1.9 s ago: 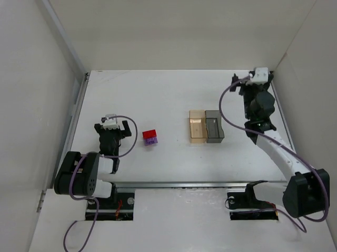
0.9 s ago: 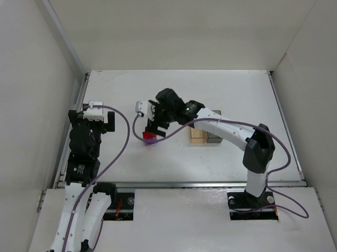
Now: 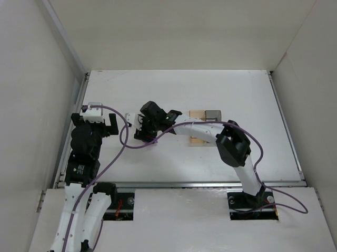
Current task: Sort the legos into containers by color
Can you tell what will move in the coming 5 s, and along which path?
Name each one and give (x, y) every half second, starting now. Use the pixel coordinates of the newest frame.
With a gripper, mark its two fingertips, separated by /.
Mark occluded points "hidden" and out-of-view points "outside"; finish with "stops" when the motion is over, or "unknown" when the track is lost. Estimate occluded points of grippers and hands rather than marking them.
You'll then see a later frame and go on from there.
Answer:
red rectangular lego brick: hidden hidden (170, 110) (165, 112) (163, 113) (163, 113) (162, 113) (178, 110) (198, 121) (195, 122) (195, 122)
purple studded lego brick: (151, 140) (150, 141) (161, 119) (158, 115) (156, 116) (156, 117) (155, 118) (154, 120) (156, 120) (161, 109) (166, 91)
purple rounded lego piece: (151, 143) (150, 143) (158, 119) (155, 114) (153, 115) hidden hidden (151, 125) (154, 123) (160, 113) (166, 96)
red rounded lego piece: hidden hidden (158, 112) hidden hidden hidden hidden hidden hidden (158, 115) (166, 99)
robot's left gripper: (90, 116)/(114, 116) (90, 116)/(114, 117) (117, 113)/(134, 128) (145, 108)/(154, 125) (150, 110)/(155, 123) (152, 106)/(156, 115) (154, 111)/(157, 116) (150, 114)/(153, 118) (151, 116)/(155, 120) (155, 107)/(159, 109) (159, 89)/(163, 90)
robot's right gripper: (143, 141)/(144, 129) (143, 138)/(144, 132) (164, 108)/(169, 107) (157, 106)/(161, 106) (158, 106)/(163, 106) (157, 107)/(162, 107) (157, 107)/(162, 107) (176, 100)/(181, 101) (195, 117)/(201, 118) (180, 118)/(194, 113) (163, 112)/(174, 102)

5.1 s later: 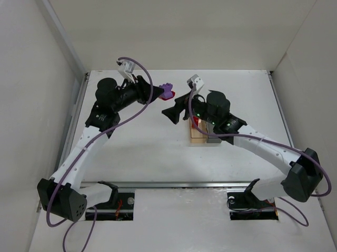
purple studded lego brick: (166, 88) (163, 87) (163, 87) (163, 86) (172, 87) (193, 91) (218, 121) (215, 131) stops
purple rounded lego piece: (167, 93) (164, 92) (163, 91) (163, 91) (180, 104) (213, 104) hidden (239, 106) (229, 94) (213, 95) (210, 99)
red rounded lego piece: (168, 96) (165, 95) hidden (162, 95) (174, 106) hidden hidden hidden (225, 96) (213, 98) hidden
robot's left gripper: (159, 88)/(163, 89) (156, 87)/(160, 88) (155, 88)/(160, 88) (155, 87)/(159, 88) (163, 85)/(167, 85) (188, 93)/(191, 95) (214, 116)/(216, 121) (212, 115)/(217, 130) (204, 101)/(212, 121) (202, 96)/(215, 113) (203, 96)/(214, 106)
robot's right gripper: (162, 111)/(174, 100) (160, 98)/(172, 89) (158, 96)/(166, 91) (160, 94)/(165, 91) (176, 108)/(182, 106) (228, 102)/(235, 103) (242, 105)/(250, 107) (239, 105)/(247, 106) (230, 95)/(237, 96) (215, 95)/(219, 97) (210, 100)/(214, 101)

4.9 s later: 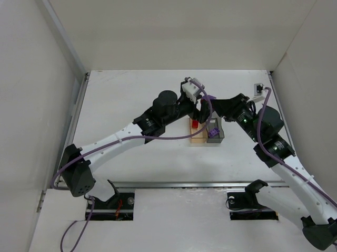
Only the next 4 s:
purple rounded lego piece: (210, 99) (210, 98) (213, 87) (214, 123) (210, 125) stops
red rounded lego piece: hidden hidden (199, 123) (194, 124) (196, 126) (196, 131) stops
robot's left gripper: (202, 96)/(214, 108) (206, 97)/(211, 102) (195, 120)/(199, 124) (191, 117)/(195, 122) (194, 120)/(197, 125) (195, 119)/(201, 127) (185, 109)/(199, 122) (109, 96)/(129, 94) (105, 103)/(126, 99)
robot's right gripper: (210, 99)/(214, 101) (210, 99)/(214, 100) (214, 85)/(219, 88) (214, 119)/(220, 121) (208, 120)/(221, 123) (209, 111)/(225, 113) (228, 98)/(246, 103) (273, 92)/(289, 104) (272, 91)/(288, 103)

